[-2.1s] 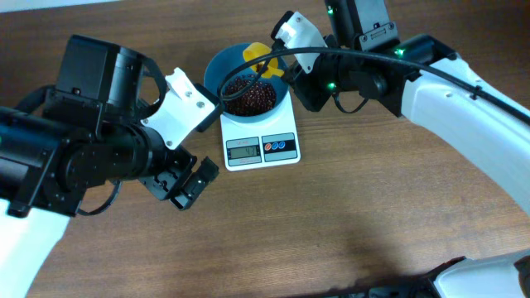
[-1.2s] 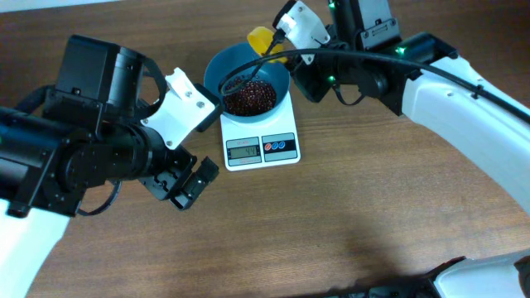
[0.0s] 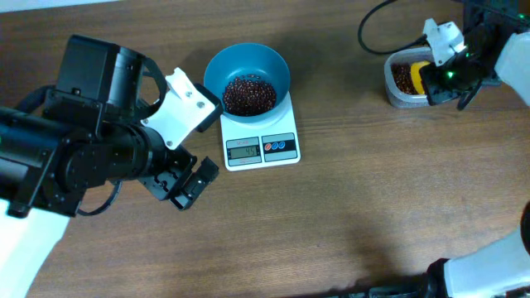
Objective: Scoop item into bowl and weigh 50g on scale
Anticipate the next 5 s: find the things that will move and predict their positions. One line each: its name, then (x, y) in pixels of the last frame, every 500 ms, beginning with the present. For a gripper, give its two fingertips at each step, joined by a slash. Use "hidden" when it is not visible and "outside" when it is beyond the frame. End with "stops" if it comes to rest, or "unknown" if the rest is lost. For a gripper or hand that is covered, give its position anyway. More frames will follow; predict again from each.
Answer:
yellow measuring scoop: (426, 79) (423, 78) (424, 77) (435, 74) (411, 62) (332, 50) (269, 38) (274, 31) (273, 31) (264, 41) (261, 47)
right gripper: (421, 73)/(427, 70) (418, 73)/(425, 69) (421, 76)/(427, 72) (436, 87)/(441, 82) (416, 77)/(419, 72) (344, 66)/(347, 61) (286, 56)/(289, 50) (289, 50)/(292, 45) (287, 50)/(290, 45) (278, 58)/(281, 52) (275, 64)/(278, 58)

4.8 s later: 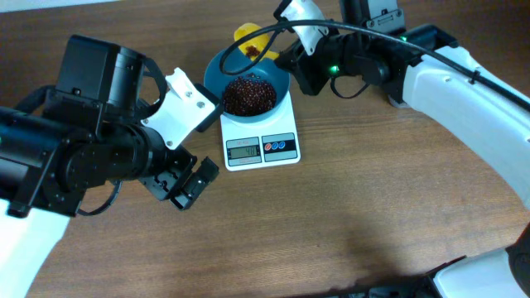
yellow measuring scoop: (260, 46) (262, 50) (269, 55) (263, 52) (285, 47) (379, 65) (473, 82) (460, 97) (420, 113) (399, 135) (407, 158)
right gripper: (274, 62)/(277, 56) (276, 66)/(279, 60) (281, 70)/(284, 65) (273, 70)/(277, 64) (293, 65)/(297, 60) (378, 82)/(382, 77) (463, 99)/(467, 93) (455, 116)/(459, 110) (423, 133)/(427, 127) (405, 155)/(409, 149) (407, 174)/(412, 169)

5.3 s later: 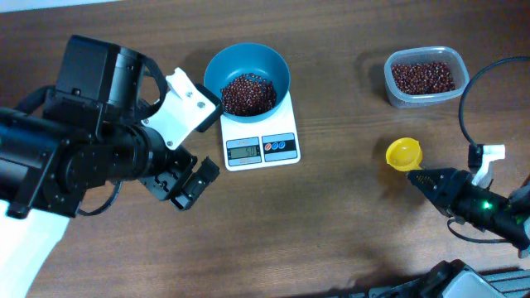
yellow measuring scoop: (412, 163) (416, 169) (420, 175) (423, 180) stops
right gripper: (407, 175)/(412, 170) (418, 173)/(427, 165) (428, 171)/(442, 161) (440, 170)/(453, 151) (456, 173)/(450, 125) (445, 171)/(445, 126) (406, 145)/(451, 123) (384, 153)/(436, 131) (372, 156)/(428, 133) (369, 151)/(425, 126) (371, 146)/(429, 123)

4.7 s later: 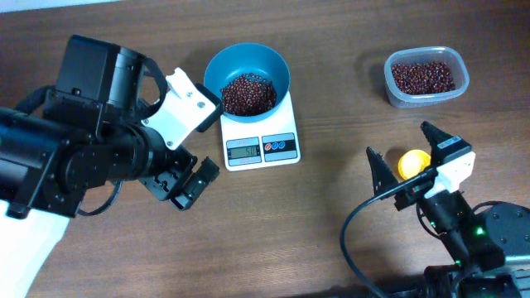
left gripper: (212, 112)/(210, 166) (212, 112)/(210, 166) (212, 112)/(210, 166) (212, 112)/(210, 166) (191, 124)/(199, 178) (149, 144)/(179, 192) (124, 149)/(169, 181) (99, 154)/(159, 169) (85, 160)/(152, 163) (86, 166)/(150, 165) (86, 169)/(148, 165)
right gripper: (368, 148)/(424, 123) (373, 145)/(432, 123) (378, 142)/(438, 123) stops

